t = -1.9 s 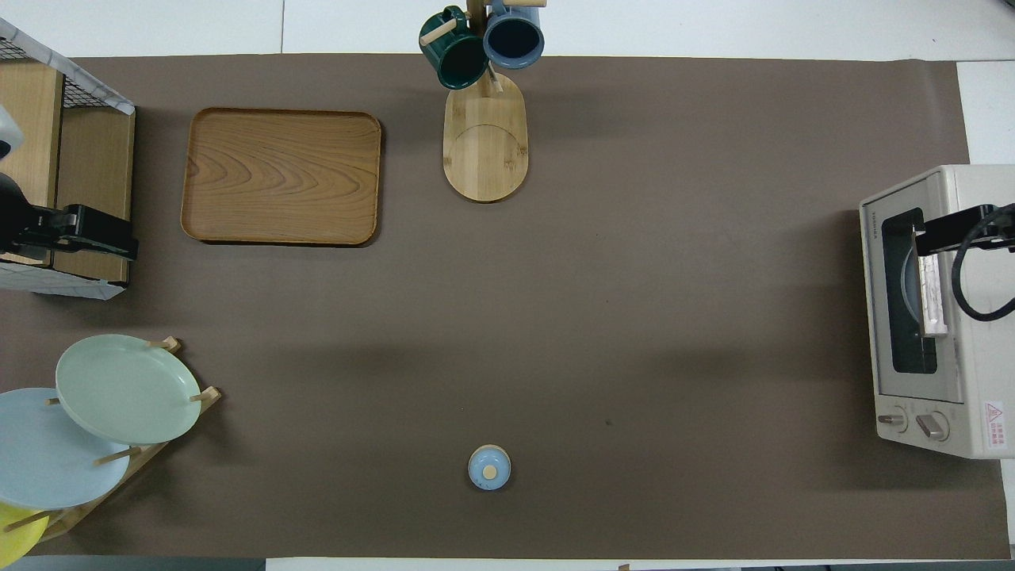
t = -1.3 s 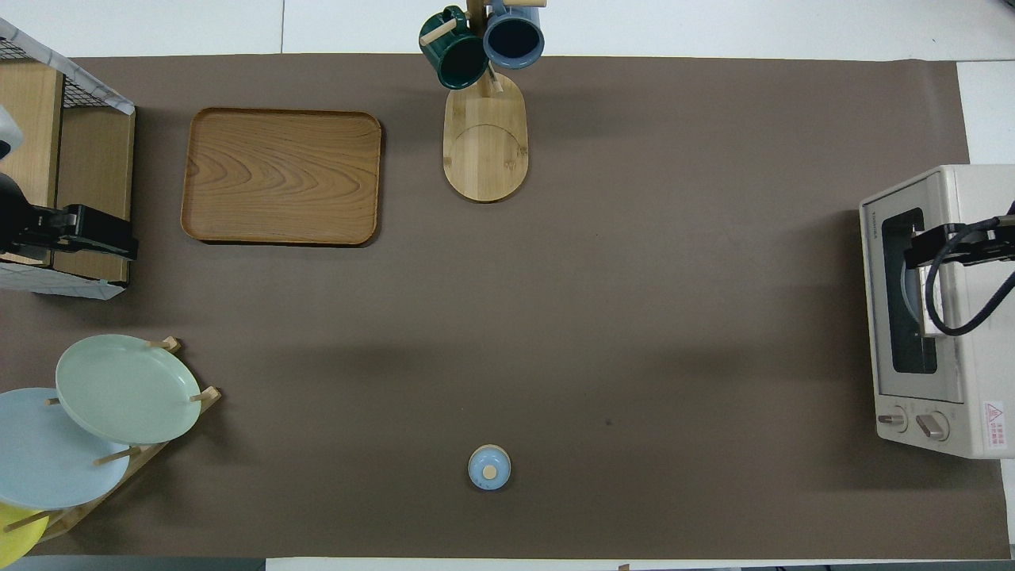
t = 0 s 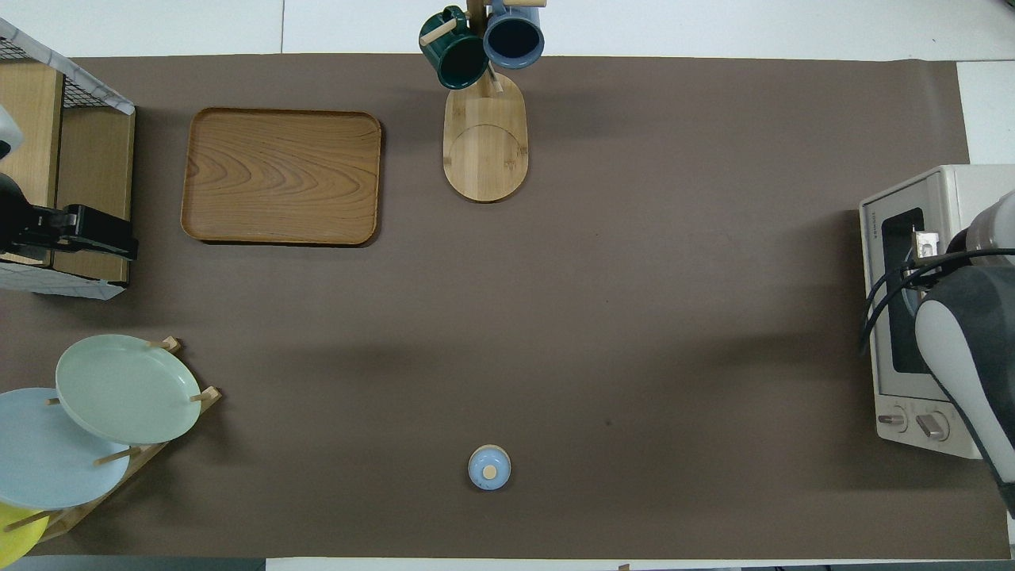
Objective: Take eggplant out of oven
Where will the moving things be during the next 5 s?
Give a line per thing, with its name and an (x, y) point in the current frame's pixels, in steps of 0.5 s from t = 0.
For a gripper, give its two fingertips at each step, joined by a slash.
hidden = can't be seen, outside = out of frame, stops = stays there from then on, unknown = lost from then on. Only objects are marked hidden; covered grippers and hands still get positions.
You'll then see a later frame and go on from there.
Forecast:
toaster oven door: (912, 290) (912, 290) (872, 290) (833, 295) (825, 297) stops
light blue plate: (956, 282) (956, 282) hidden hidden hidden (956, 282) hidden (908, 276) (863, 280) (678, 311) (519, 335)
robot's right gripper: (933, 283)/(932, 283) (941, 285)/(940, 285) (861, 283)/(860, 283) (783, 283)/(783, 283) (759, 283)/(758, 283) (753, 272)/(738, 271) (855, 277)/(818, 274) (858, 283)/(833, 282) (794, 276)/(792, 276) (593, 305)/(591, 305) (449, 328)/(447, 327)

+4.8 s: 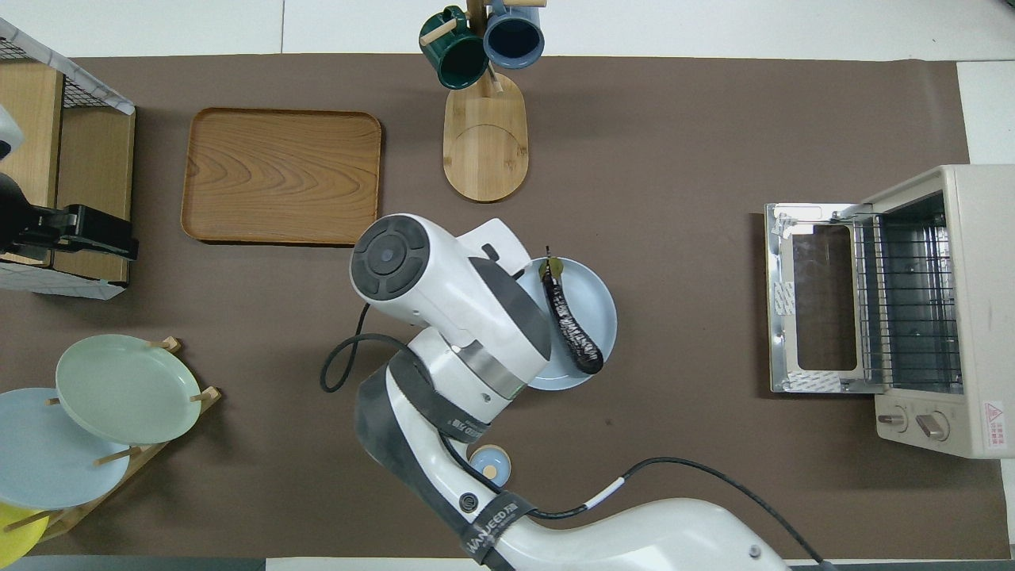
toaster oven door: (820, 298) (820, 298) (820, 298) (820, 298) (820, 298) (820, 298) (820, 298) (824, 297) (864, 292) (912, 290) (912, 290)
light blue plate: (550, 324) (490, 346) stops
dark purple eggplant: (569, 316) (506, 338) (504, 336) (504, 336) (504, 336) (504, 336) (504, 336) (504, 336) (504, 336) (504, 337) (496, 330)
robot's left gripper: (125, 247)/(37, 248) (125, 247)/(37, 248) (125, 247)/(37, 248) (125, 247)/(37, 248) (131, 248)/(43, 247) (150, 260)/(64, 259) (354, 300)/(281, 315) (516, 335)/(459, 357) (532, 344)/(480, 363) (520, 344)/(482, 357) (510, 348)/(491, 354)
robot's right gripper: (495, 315)/(494, 315) (436, 335)/(434, 334) (474, 294)/(445, 287) (641, 250)/(640, 250) (695, 280)/(694, 280) (729, 292)/(729, 292) (752, 292)/(751, 292) (766, 288)/(765, 288) (838, 279)/(838, 279) (935, 277)/(935, 277) (976, 273)/(971, 273)

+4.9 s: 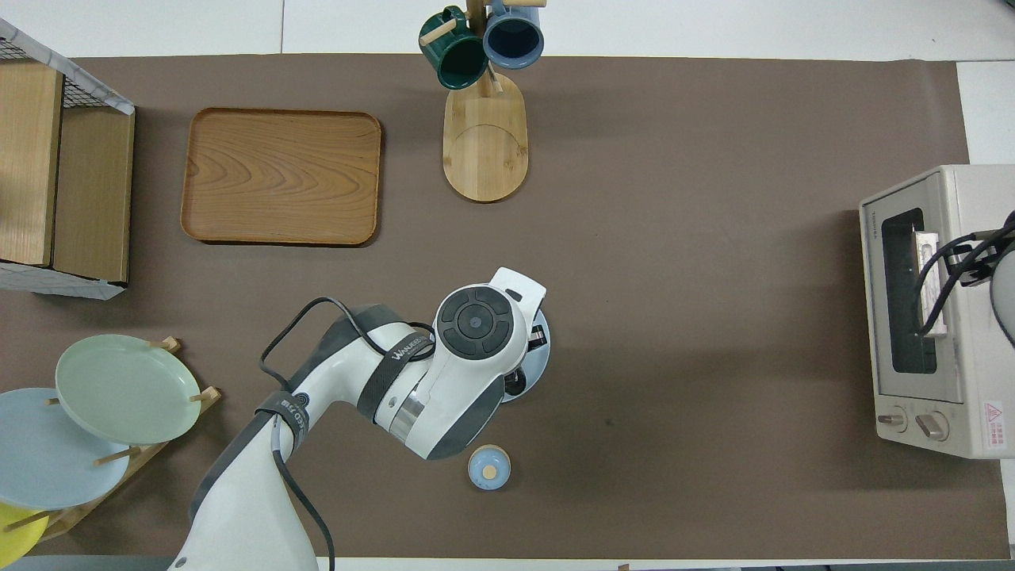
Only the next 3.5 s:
dark purple eggplant: (503, 338) (471, 303) (339, 235) (256, 178) (276, 160) (284, 163) stops
robot's left gripper: (510, 348)/(491, 355) (481, 320)/(462, 326) (339, 234)/(318, 239) (259, 188)/(240, 192) (280, 172)/(262, 176) (270, 154)/(215, 164) (185, 168)/(112, 177) (138, 234)/(50, 241)
robot's right gripper: (972, 276)/(969, 276) (978, 267)/(928, 273) (1002, 258)/(914, 267) (1013, 256)/(926, 263) outside/(928, 259) stops

